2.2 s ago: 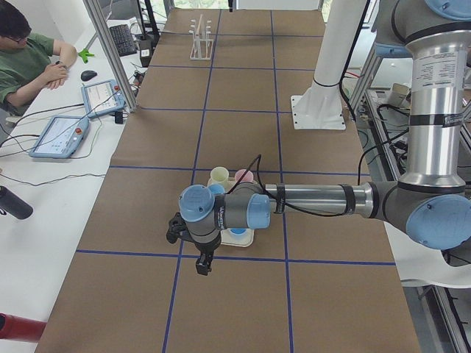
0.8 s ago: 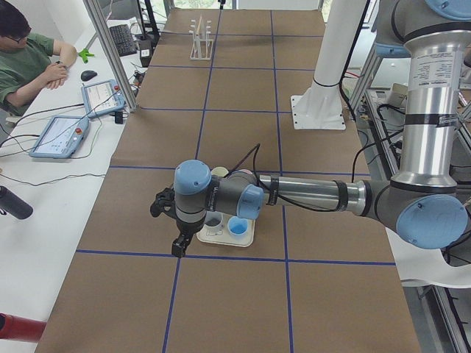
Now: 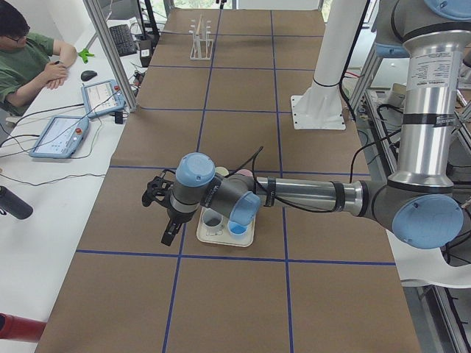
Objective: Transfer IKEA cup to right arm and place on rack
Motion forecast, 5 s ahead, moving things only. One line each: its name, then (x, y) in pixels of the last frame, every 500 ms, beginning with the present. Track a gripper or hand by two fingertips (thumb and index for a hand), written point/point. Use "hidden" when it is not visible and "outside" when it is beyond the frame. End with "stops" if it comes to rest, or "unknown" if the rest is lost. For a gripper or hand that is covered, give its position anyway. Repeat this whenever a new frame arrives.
robot's left gripper: (168, 241)/(180, 218) (179, 241)/(191, 218) (196, 239)/(204, 217) (202, 238)/(210, 217) (205, 237)/(211, 223) (207, 233)/(211, 224) (209, 228)/(209, 228) (206, 224)/(206, 223) (178, 212)/(178, 211) (175, 158)/(175, 158) (193, 114)/(193, 114)
robot's right gripper: (221, 10)/(217, 5) (227, 18)/(224, 14) (232, 31)/(229, 26) (233, 33)/(230, 28) (233, 33)/(230, 28) (233, 33)/(230, 28) (233, 33)/(230, 28) (229, 33)/(225, 28) (221, 36)/(215, 32) (219, 37)/(210, 34) (221, 41)/(212, 41)

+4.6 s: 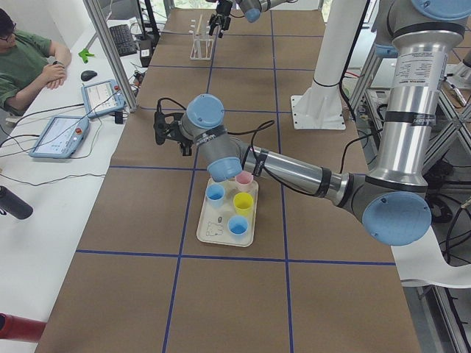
human hand on the left: (62, 64)/(66, 70) (61, 63)/(66, 69) (61, 63)/(66, 69) (62, 64)/(66, 70) (62, 64)/(66, 70) (65, 70)/(69, 75) (70, 70)/(74, 74) (75, 65)/(79, 70) (79, 62)/(83, 67) stops
human hand on the right: (48, 81)/(47, 88) (48, 81)/(47, 88) (48, 81)/(47, 88) (48, 81)/(47, 88) (48, 81)/(47, 88) (25, 50)/(25, 57) (17, 38)/(16, 44) (19, 39)/(17, 44) stops
robot's left gripper: (179, 145)/(179, 144) (196, 104)/(196, 104) (210, 75)/(210, 75) (218, 61)/(218, 60) (226, 50)/(226, 50) (228, 49)/(228, 48) stops
robot's right gripper: (219, 38)/(211, 36) (221, 41)/(212, 42) (222, 39)/(211, 41) (228, 40)/(215, 42) (233, 44)/(217, 43) (235, 46)/(219, 44) (237, 46)/(221, 44) (238, 45)/(222, 43) (239, 46)/(222, 43) stops

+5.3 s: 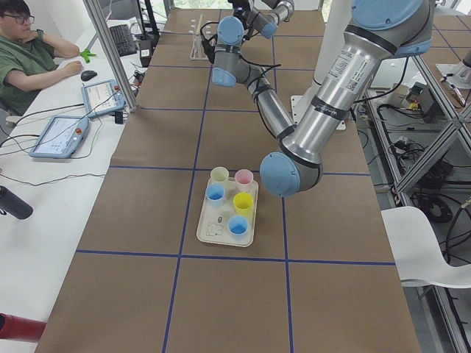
grey cup: hidden hidden hidden hidden hidden (194, 26) (192, 16) (190, 6) (188, 1) hidden hidden
robot's left gripper: (231, 49)/(231, 49) (231, 49)/(231, 48) (234, 53)/(229, 41) (229, 67)/(222, 46) (215, 96)/(212, 73) (207, 129)/(208, 106) (200, 167)/(204, 144) (203, 194)/(210, 171) (209, 206)/(216, 183) stops
robot's right gripper: (239, 47)/(225, 46) (239, 47)/(226, 46) (239, 48)/(225, 46) (235, 49)/(222, 47) (216, 43)/(206, 39) (201, 32)/(193, 26) (196, 15)/(187, 7) outside outside (193, 1)/(184, 1) (195, 10)/(185, 10)

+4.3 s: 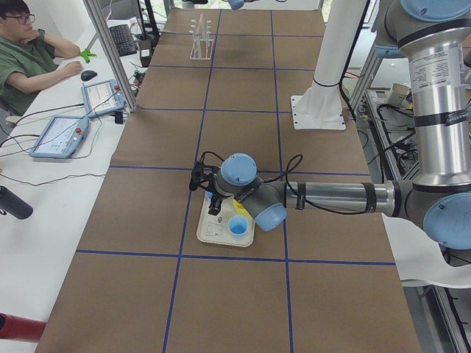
grey cup: hidden hidden (189, 15) (190, 18) (191, 22) (192, 26) (193, 28) (195, 30) stops
robot's right gripper: outside (194, 8)/(185, 8) (195, 12)/(186, 12) (194, 15)/(185, 15) (195, 16)/(186, 16) (197, 18)/(188, 19) (199, 21)/(189, 21) (200, 22)/(187, 22) (198, 20)/(185, 20) (195, 11)/(182, 10) (196, 9)/(183, 2)

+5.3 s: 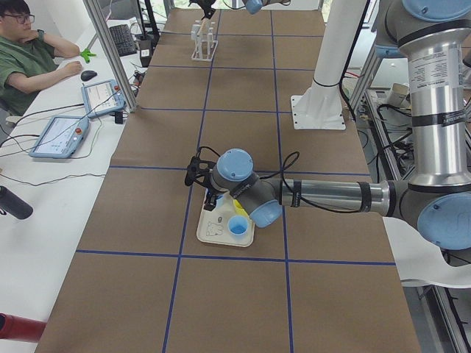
blue cup: (238, 227) (238, 227) (238, 227) (238, 227) (238, 227) (238, 227) (238, 227) (237, 226) (236, 225) (227, 217) (213, 204)
robot's left gripper: (207, 203)/(214, 179) (201, 205)/(209, 182) (204, 211)/(210, 188) (222, 231)/(227, 209) (234, 243)/(239, 222) (236, 241)/(240, 228) (236, 239)/(239, 230) (234, 237)/(235, 233) (233, 235)/(234, 234) (232, 231)/(232, 231) (214, 215)/(214, 215)
robot's right gripper: (201, 18)/(189, 7) (213, 39)/(204, 27) (227, 58)/(220, 48) (235, 63)/(228, 53) (236, 64)/(229, 54) (236, 64)/(229, 54) (236, 65)/(229, 54) (236, 65)/(229, 54) (236, 65)/(229, 55) (236, 65)/(229, 55) (232, 65)/(225, 55)

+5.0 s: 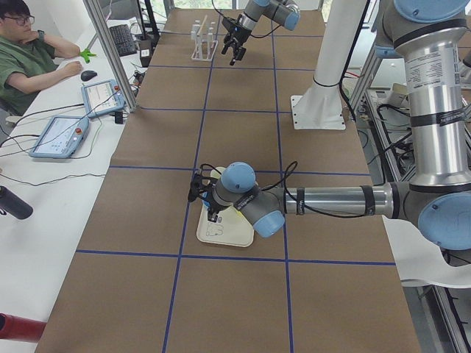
robot's left gripper: (212, 212)/(212, 212) (197, 161)/(197, 161) (196, 109)/(196, 109) (205, 83)/(205, 82) (214, 76)/(213, 76) (218, 75)/(218, 74) (222, 75)/(221, 75) (227, 75)/(227, 75) (230, 75)/(229, 75) stops
robot's right gripper: (231, 65)/(224, 55) (227, 67)/(220, 56) (227, 76)/(216, 64) (233, 79)/(220, 70) (238, 79)/(223, 71) (242, 80)/(226, 71) (243, 78)/(226, 69) (242, 77)/(226, 68) stops

